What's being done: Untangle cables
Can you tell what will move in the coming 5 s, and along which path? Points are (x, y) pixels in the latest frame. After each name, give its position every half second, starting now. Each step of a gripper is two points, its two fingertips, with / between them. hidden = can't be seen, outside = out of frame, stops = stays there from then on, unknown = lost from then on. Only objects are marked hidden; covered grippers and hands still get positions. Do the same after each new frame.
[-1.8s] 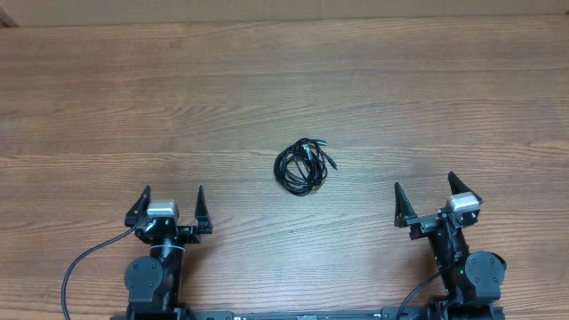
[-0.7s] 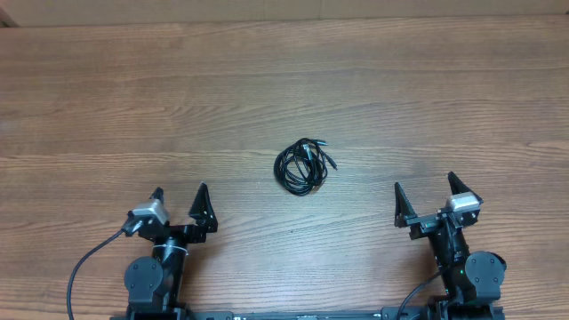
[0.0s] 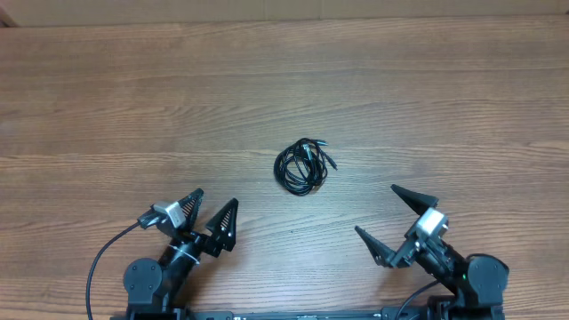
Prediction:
short black cable: (300, 167) (300, 167) (300, 167) (300, 167) (300, 167) (300, 167) (294, 168) (278, 169) (268, 173) (285, 183) (291, 187)
long black cable: (302, 166) (302, 166) (302, 166) (302, 166) (302, 166) (302, 166) (298, 165) (286, 163) (281, 163) (303, 171) (309, 176)
black cable with silver plugs: (302, 165) (302, 165) (302, 165) (302, 165) (302, 165) (302, 165) (297, 165) (285, 164) (280, 165) (300, 174) (305, 178)
robot's left gripper: (202, 191)/(234, 199) (179, 187)/(220, 192) (195, 168)/(234, 160) (201, 203)/(241, 183) (193, 212)/(235, 191) (193, 212)/(235, 192) (194, 212)/(236, 191) (201, 209)/(241, 186) (216, 197)/(240, 183) (230, 192)/(230, 192) (235, 194)/(267, 171)
robot's right gripper: (359, 226)/(391, 188) (382, 215)/(424, 175) (375, 162)/(406, 146) (320, 182)/(360, 174) (284, 163)/(318, 157) (288, 162)/(309, 160) (289, 178)/(289, 178) (265, 138)/(265, 138) (257, 112)/(257, 112) (280, 114)/(280, 114) (305, 130)/(305, 130)

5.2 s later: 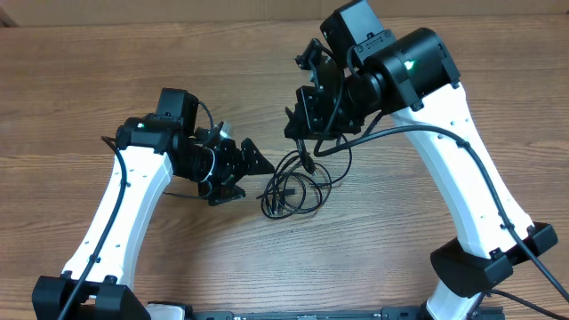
short black cable: (290, 188) (293, 185) (290, 185) (290, 180) (280, 163) (234, 140) (219, 147) (222, 148) (226, 150) (219, 149) (182, 156)
long black cable: (308, 178) (312, 172) (308, 175) (310, 176) (309, 172) (306, 169) (300, 172) (297, 175) (294, 178) (290, 178) (304, 178)
black cable with silver plugs: (304, 180) (309, 175) (306, 178) (307, 179) (307, 173) (304, 169) (299, 172) (295, 173) (291, 174) (286, 173) (289, 169)
robot's left gripper: (246, 193)/(273, 170) (261, 185)/(288, 181) (261, 172)/(287, 176) (286, 180)/(286, 180) (268, 120)/(268, 120) (179, 109)/(179, 109) (164, 115)/(164, 115) (184, 121)/(184, 121) (208, 109)/(209, 109) (192, 112)/(192, 112) (143, 130)/(143, 130)
robot's right gripper: (290, 134)/(290, 134) (314, 110)/(314, 110) (292, 125)/(292, 125) (310, 127)/(310, 127) (352, 131)/(352, 131) (380, 147)/(382, 148) (347, 161)/(380, 165) (295, 147)/(335, 147) (239, 150)/(274, 135) (232, 156)/(267, 141) (279, 168)/(280, 168)

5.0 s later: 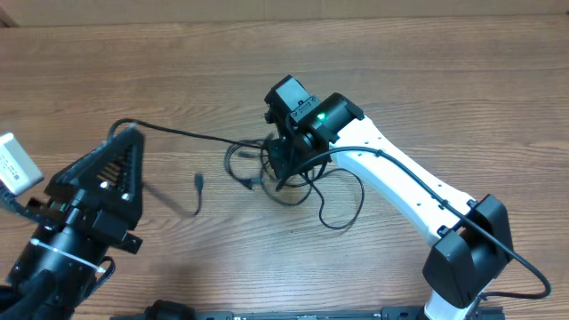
short black cable: (182, 156) (151, 135) (93, 133) (124, 122) (156, 111) (184, 120) (187, 148) (203, 129) (204, 138) (188, 135) (212, 146)
long black cable: (304, 178) (333, 177) (345, 173) stops
black cable with silver plugs: (289, 169) (331, 160) (350, 152) stops
robot's left gripper: (143, 130)/(143, 130) (59, 104)/(59, 104) outside outside (122, 56)/(122, 56) (179, 52)/(179, 52) (181, 52)/(181, 52) (199, 48)/(199, 48) (196, 46)/(196, 46) (141, 93)/(142, 92) (115, 139)/(156, 110)
robot's right gripper: (279, 168)/(280, 168) (351, 148)/(351, 148) (358, 141)/(369, 143) (297, 129)/(335, 126) (252, 128)/(278, 114) (239, 135)/(265, 111) (217, 166)/(236, 131) (208, 160)/(222, 129) (217, 146)/(217, 146) (225, 144)/(225, 144) (244, 127)/(244, 127)

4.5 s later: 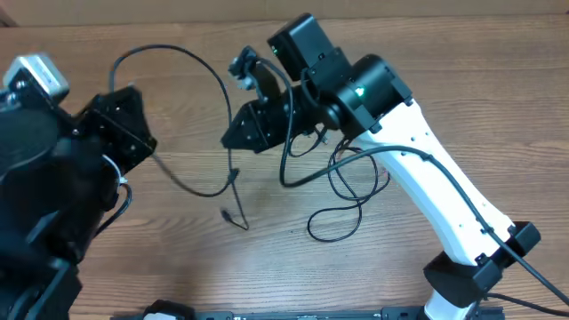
short black cable: (188, 135) (212, 146) (235, 156) (253, 165) (249, 168) (244, 171) (239, 169) (231, 150) (217, 130) (200, 121) (195, 127)
robot's left gripper: (141, 93)/(142, 92) (115, 139)/(156, 110) (177, 145)/(224, 122) (202, 125)/(241, 96) (196, 125)/(224, 92) (209, 119)/(226, 96) (216, 111)/(222, 103) (215, 104)/(215, 104) (206, 67)/(206, 67) (174, 86)/(174, 86) (165, 102)/(165, 102)
robot's right gripper: (225, 144)/(225, 144) (244, 127)/(244, 127) (245, 126)/(245, 126) (242, 128)/(242, 128) (223, 126)/(223, 126) (219, 126)/(219, 126) (219, 126)/(219, 126) (220, 129)/(229, 127) (268, 120)/(314, 119) (277, 120)/(324, 119) (323, 95)/(373, 96)

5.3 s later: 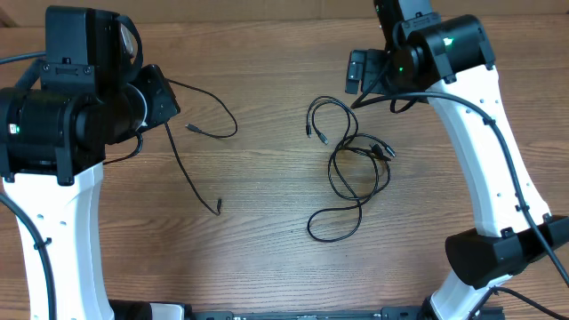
short black cable: (195, 131) (202, 120) (199, 43) (228, 34) (180, 52) (133, 71) (95, 85) (95, 85) (95, 85) (95, 85) (98, 80)
robot's left gripper: (163, 103)/(164, 103) (174, 79)/(174, 79) outside outside outside outside/(23, 32) (36, 115)/(69, 86) (52, 132)/(82, 105) (66, 143)/(93, 119) (76, 136)/(86, 127) (81, 130)/(81, 129)

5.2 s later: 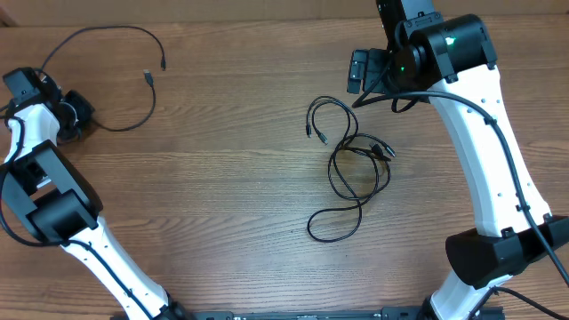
short black cable: (100, 76) (104, 73) (104, 73) (104, 73) (103, 71) (100, 62) (100, 61) (100, 61) (100, 59) stops
robot's left gripper: (88, 116)/(88, 116) (70, 64)/(76, 50) (134, 92)/(134, 92) (150, 126)/(150, 126) (139, 123)/(140, 123) (138, 99)/(138, 99) (133, 105)/(134, 105) (102, 126)/(102, 126) (99, 109)/(99, 109) (105, 96)/(105, 96) (118, 78)/(138, 54)

